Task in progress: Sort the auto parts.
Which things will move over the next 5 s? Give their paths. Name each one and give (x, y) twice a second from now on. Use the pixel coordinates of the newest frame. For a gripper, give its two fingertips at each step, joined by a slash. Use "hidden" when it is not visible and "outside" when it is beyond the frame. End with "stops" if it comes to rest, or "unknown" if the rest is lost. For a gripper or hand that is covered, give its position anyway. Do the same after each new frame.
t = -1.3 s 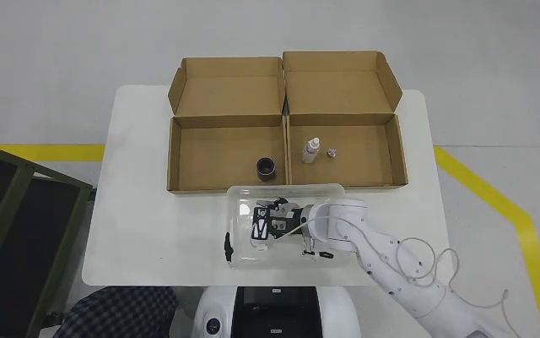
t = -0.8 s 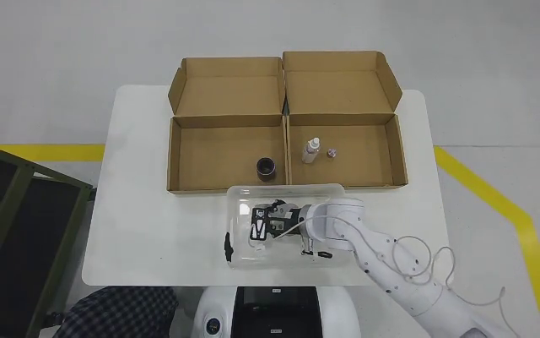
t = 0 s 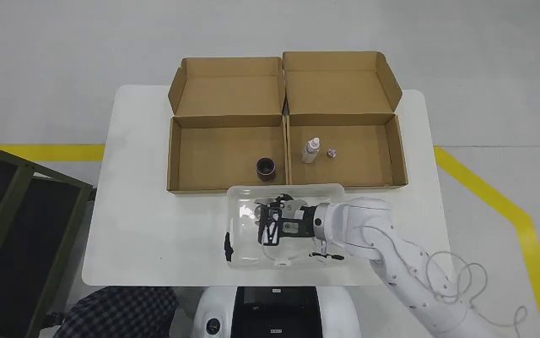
silver metal cylindrical part: (262, 214) (278, 200) (295, 186) (302, 182) (298, 182) (287, 184) (278, 183) hidden hidden hidden hidden
robot's right gripper: (256, 219)/(258, 204) (270, 204)/(274, 187) (288, 193)/(293, 176) (296, 188)/(301, 172) (298, 188)/(302, 171) (284, 192)/(288, 176) (261, 184)/(265, 168) (248, 166)/(254, 152) (253, 148)/(260, 136) (260, 145)/(267, 134) (259, 145)/(266, 135)

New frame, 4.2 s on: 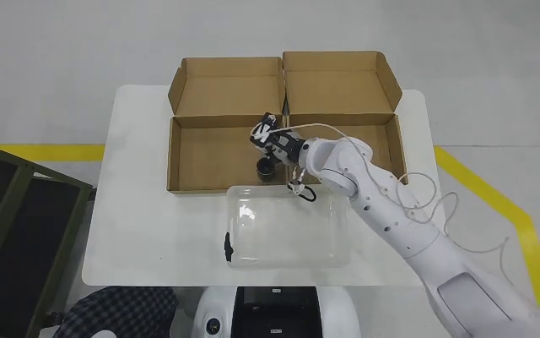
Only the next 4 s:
robot's right gripper: (257, 145)/(264, 134) (260, 145)/(267, 135) (259, 145)/(266, 135) (257, 149)/(268, 133) (250, 145)/(262, 126) (250, 155)/(265, 128) (309, 156)/(333, 132) (347, 173)/(399, 143) (372, 188)/(431, 164)

